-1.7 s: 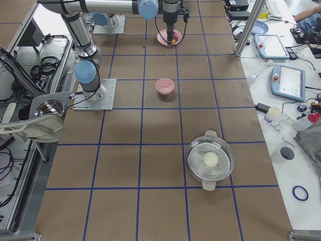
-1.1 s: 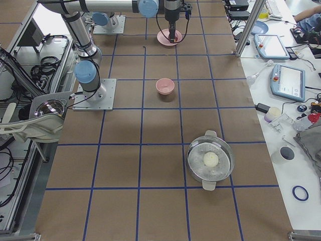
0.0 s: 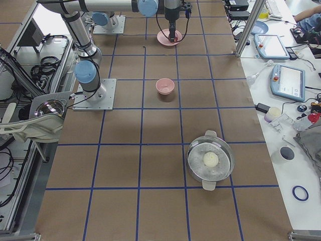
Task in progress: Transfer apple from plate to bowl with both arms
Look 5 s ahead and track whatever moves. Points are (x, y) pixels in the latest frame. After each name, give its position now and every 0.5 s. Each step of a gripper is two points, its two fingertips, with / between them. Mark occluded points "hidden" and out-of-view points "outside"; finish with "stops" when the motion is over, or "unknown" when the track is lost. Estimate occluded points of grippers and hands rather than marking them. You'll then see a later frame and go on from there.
robot's left gripper: outside outside outside outside outside outside/(175, 1) (175, 13)/(177, 20) (173, 28)/(175, 35) (173, 32)/(175, 38) (173, 34)/(174, 40) (176, 31)/(176, 36)
robot's right gripper: (172, 32)/(172, 42) (172, 32)/(172, 42) (173, 32)/(173, 42) (174, 32)/(174, 42) (174, 32)/(175, 42) (175, 33)/(175, 43) (179, 51)/(181, 62) (177, 76)/(181, 87) (168, 86)/(173, 97) (166, 89)/(168, 97) (167, 93)/(167, 94)

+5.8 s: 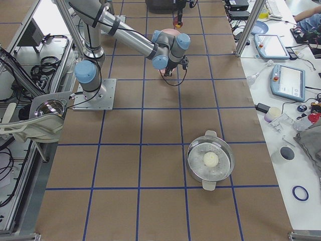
red-yellow apple: (178, 23) (177, 22) (176, 22) (175, 25) (171, 36) (167, 48) (165, 55) (164, 60) (164, 62) stops
robot's left gripper: (179, 20)/(179, 26) (179, 17)/(179, 22) (178, 19)/(178, 24) (177, 19)/(177, 25) (173, 29)/(173, 34) (169, 41)/(169, 47) (166, 52)/(167, 57) (166, 55)/(167, 60) (166, 57)/(167, 63) stops
robot's right gripper: (165, 76)/(165, 77) (162, 70)/(162, 70) (163, 70)/(163, 71) (167, 64)/(167, 71) (178, 54)/(178, 65) (178, 53)/(177, 64) (172, 52)/(172, 63) (167, 48)/(168, 60) (176, 44)/(177, 56) (178, 45)/(179, 57) (179, 46)/(180, 57)

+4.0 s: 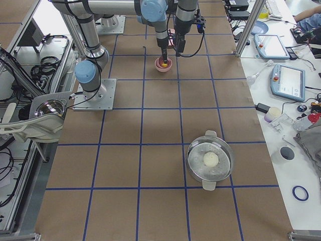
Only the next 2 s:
robot's left gripper: (166, 57)/(167, 63) (166, 59)/(167, 64) (166, 56)/(167, 63) (168, 45)/(168, 52) (171, 18)/(172, 25)
robot's right gripper: (176, 44)/(177, 56) (178, 45)/(179, 57) (179, 46)/(180, 57) (178, 44)/(179, 55) (174, 34)/(175, 44)

